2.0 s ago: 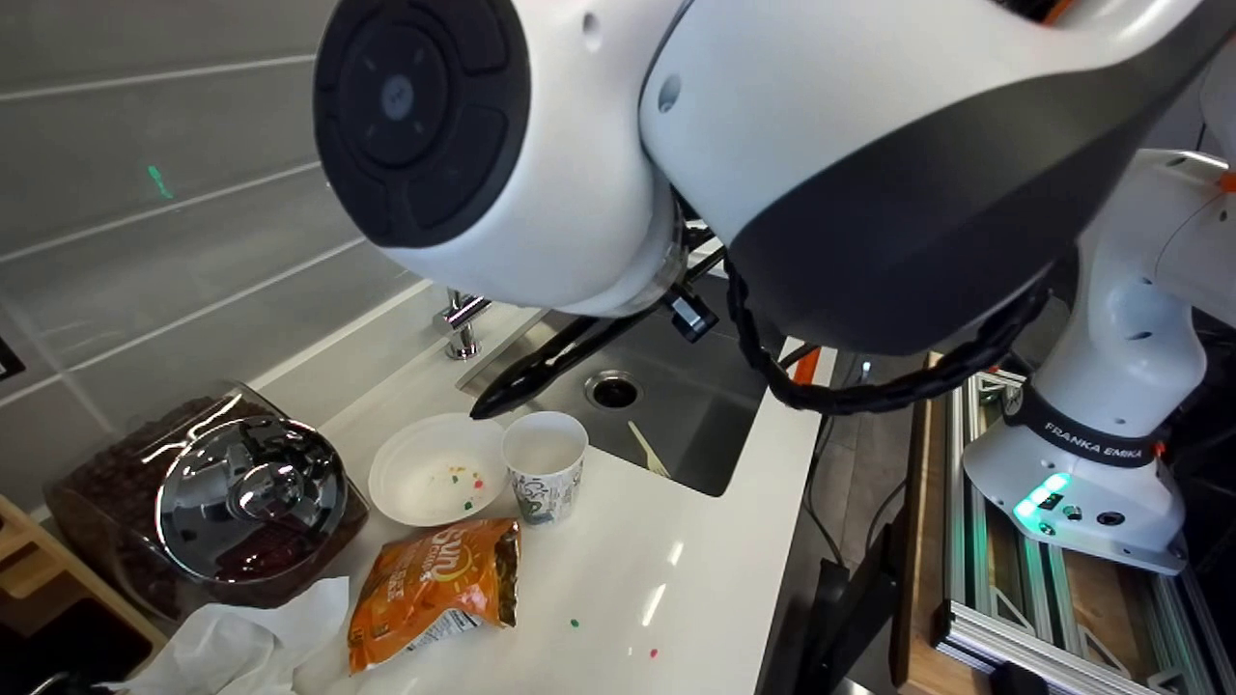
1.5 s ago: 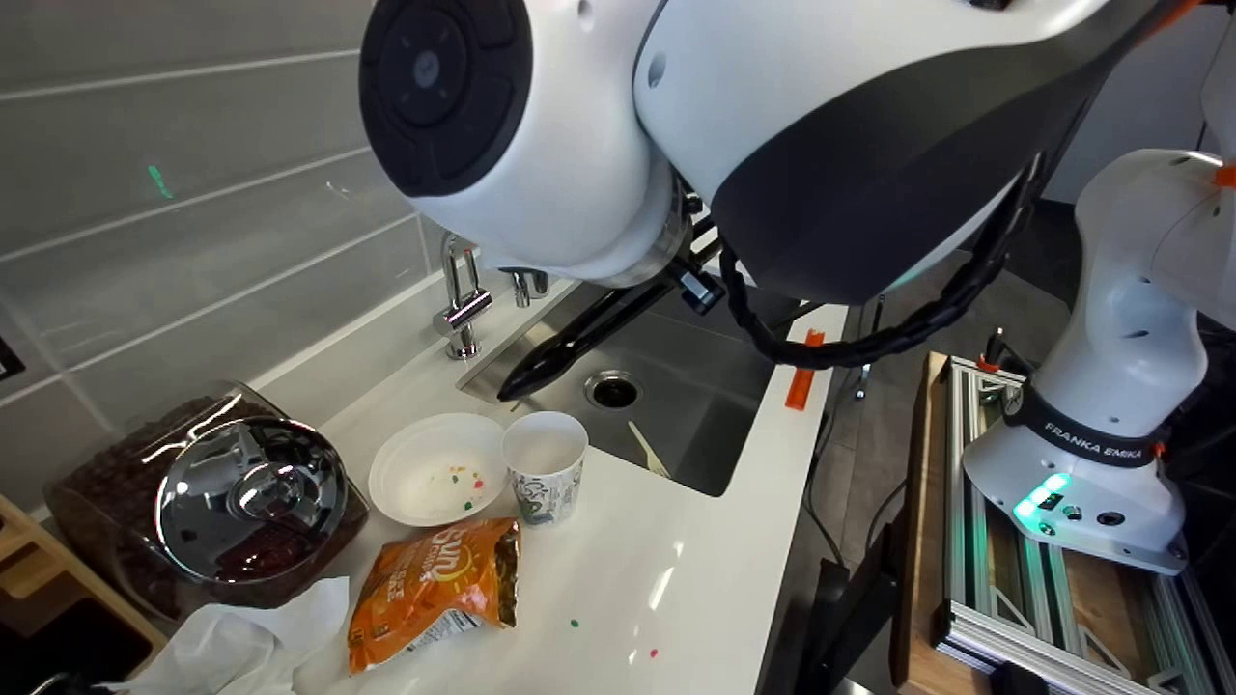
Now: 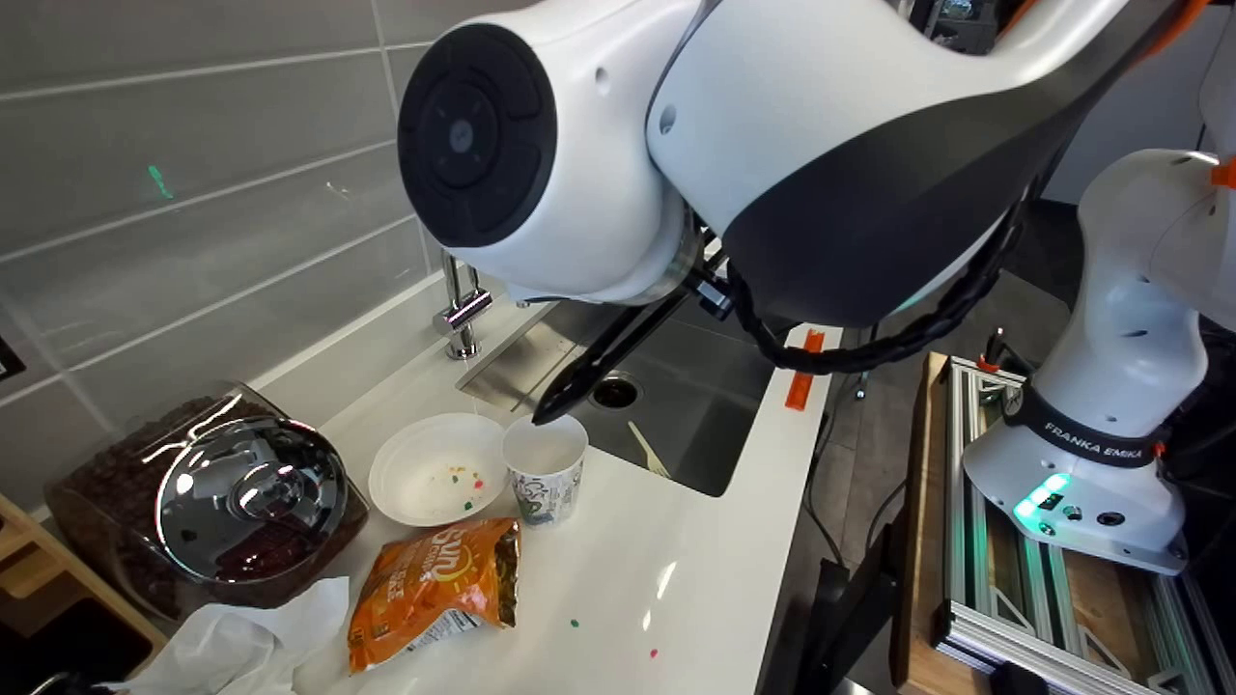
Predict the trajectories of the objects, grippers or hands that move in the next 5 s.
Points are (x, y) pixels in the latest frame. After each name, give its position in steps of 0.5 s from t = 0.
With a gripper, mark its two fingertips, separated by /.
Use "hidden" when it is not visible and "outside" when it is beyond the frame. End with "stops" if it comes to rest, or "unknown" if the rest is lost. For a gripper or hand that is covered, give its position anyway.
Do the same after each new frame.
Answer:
black tongs: (606, 353) (606, 353) (606, 353) (606, 355) (606, 357) (614, 356) (626, 353) (633, 352) (620, 354) (607, 356) (604, 363)
patterned paper cup: (545, 465) (545, 465) (545, 465) (545, 465) (545, 465) (554, 463) (569, 459) (579, 457) (567, 463) (555, 469) (548, 473)

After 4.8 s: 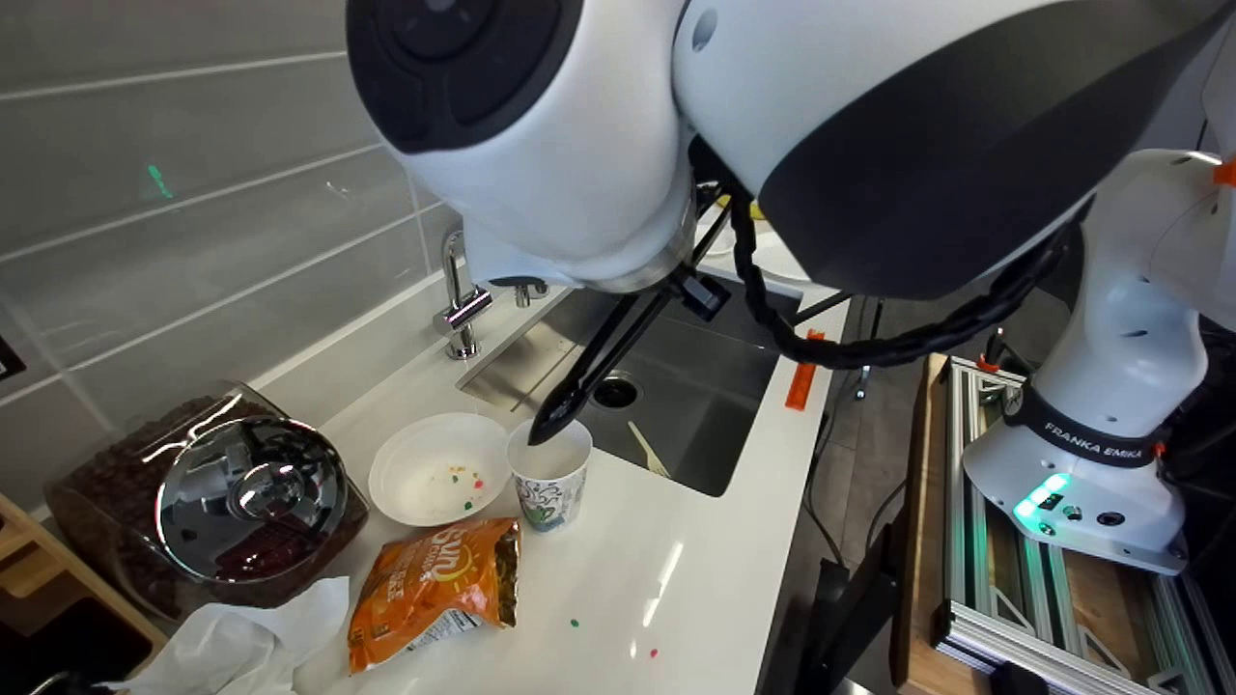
black tongs: (599, 357) (611, 371) (624, 384) (659, 448) (681, 517) (676, 584) (664, 597) stops
black robot gripper: (647, 282)/(672, 293) (670, 290)/(696, 302) (694, 298)/(721, 312) (720, 347)/(749, 360) (724, 414)/(753, 426) (714, 479)/(745, 491) (702, 496)/(733, 509) (700, 507)/(733, 520) (692, 505)/(745, 529) (679, 495)/(761, 533) (673, 443)/(761, 477)

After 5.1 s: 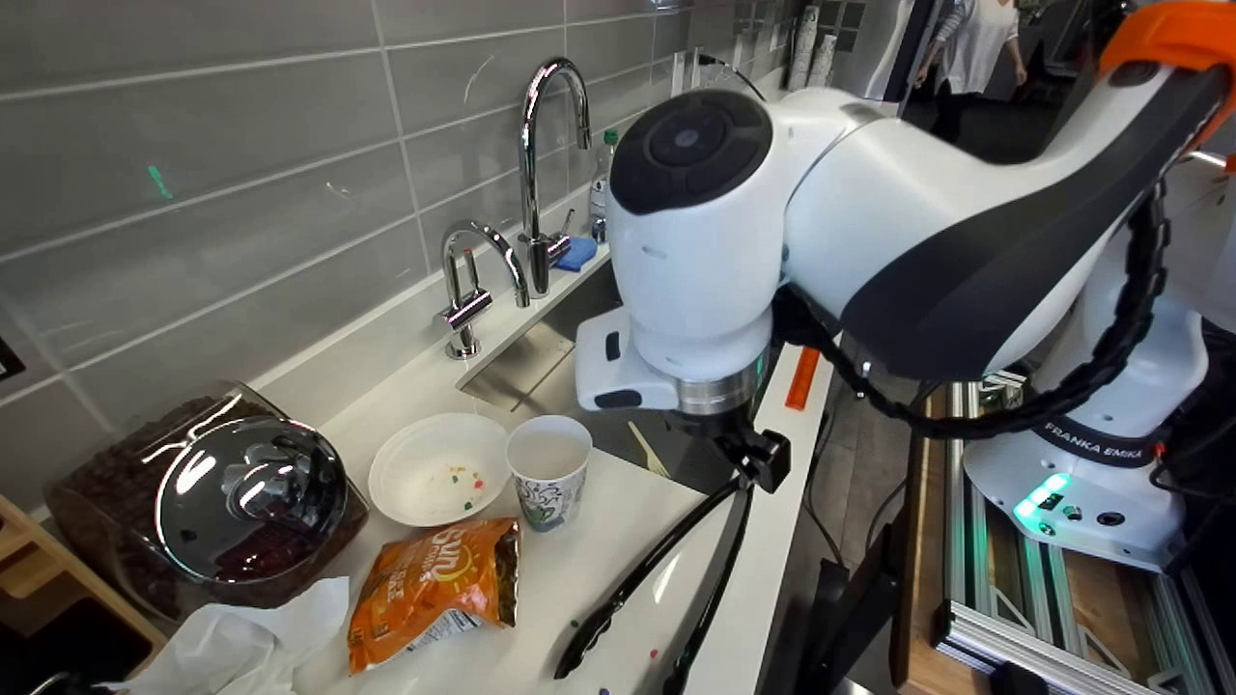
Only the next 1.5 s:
black robot gripper: (672, 436)/(761, 469) (710, 361)/(786, 403) (742, 314)/(797, 366) (772, 280)/(801, 346)

